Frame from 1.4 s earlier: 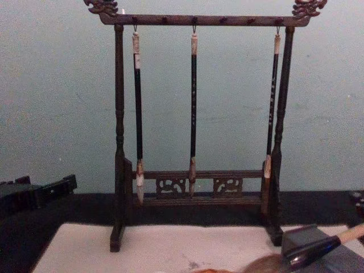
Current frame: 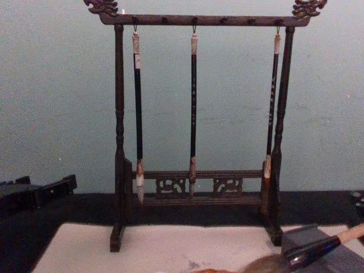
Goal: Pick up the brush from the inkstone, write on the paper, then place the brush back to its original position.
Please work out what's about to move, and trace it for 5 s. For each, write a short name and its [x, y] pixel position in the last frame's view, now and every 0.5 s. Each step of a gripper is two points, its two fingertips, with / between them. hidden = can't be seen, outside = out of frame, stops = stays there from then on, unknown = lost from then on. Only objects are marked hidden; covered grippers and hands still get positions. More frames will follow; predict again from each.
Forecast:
robot's right gripper: [354, 194]/outside [352, 194]/outside [361, 201]/outside outside outside outside outside outside outside outside outside

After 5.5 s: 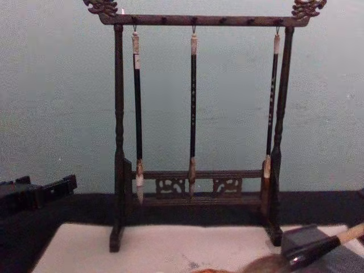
large calligraphy brush with wooden handle: [331, 243] [331, 243] [331, 243] [331, 243] [328, 241] [325, 239] [300, 225] [274, 209] [252, 203] [229, 215] [206, 228]
robot's right gripper: outside [361, 189]/outside [362, 193]/outside outside outside outside [328, 175]/[332, 180] [292, 148]/[297, 152] [260, 130]/[266, 132] [214, 139]/[221, 137] [180, 166]/[187, 161]

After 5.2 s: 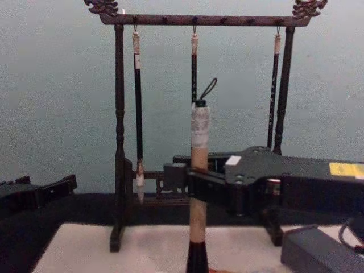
large calligraphy brush with wooden handle: [198, 232] [186, 238] [194, 245] [218, 243] [230, 233] [196, 215] [177, 229] [186, 243] [204, 241] [222, 228] [239, 216]
robot's right gripper: [170, 168]/[177, 163] [159, 172]/[166, 167] [171, 186]/[177, 181] [199, 186]/[205, 181] [210, 172]/[216, 167] [178, 144]/[185, 140] [151, 159]/[159, 155] [163, 181]/[170, 177] [191, 184]/[197, 180] [220, 180]/[226, 176] [227, 150]/[233, 147]

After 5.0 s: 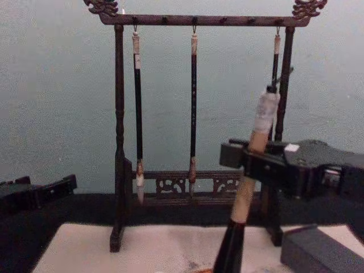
large calligraphy brush with wooden handle: [239, 216] [196, 220] [197, 240] [218, 246] [235, 233] [231, 199] [230, 166] [247, 163] [264, 170] [274, 186] [280, 202]
robot's right gripper: [227, 150]/[233, 147] [181, 145]/[187, 141] [175, 176]/[182, 172] [202, 186]/[208, 182] [223, 172]/[228, 168] [223, 124]/[228, 122] [232, 80]/[237, 80] [257, 84]/[261, 86] [276, 105]/[280, 107] [290, 126]/[293, 129] [296, 144]/[299, 148]

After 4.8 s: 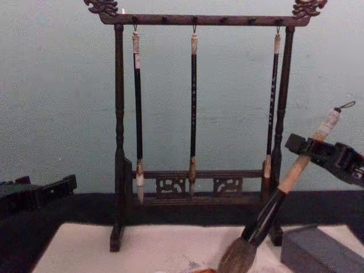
large calligraphy brush with wooden handle: [279, 197] [282, 210] [286, 219] [288, 227] [290, 233] [290, 236] [290, 237] [291, 239] [292, 242] stops
robot's right gripper: [293, 138]/[296, 141] [300, 155]/[303, 159] [304, 167]/[307, 172] [309, 179]/[312, 183] [313, 189]/[316, 194] [315, 197]/[318, 202] [316, 199]/[319, 203] [310, 195]/[319, 207] [318, 195]/[335, 219] [326, 200]/[347, 225] [340, 208]/outside

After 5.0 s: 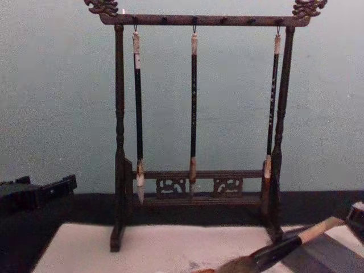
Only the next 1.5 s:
robot's right gripper: [340, 208]/outside [335, 215]/outside [309, 200]/[349, 188] [316, 200]/[356, 186]

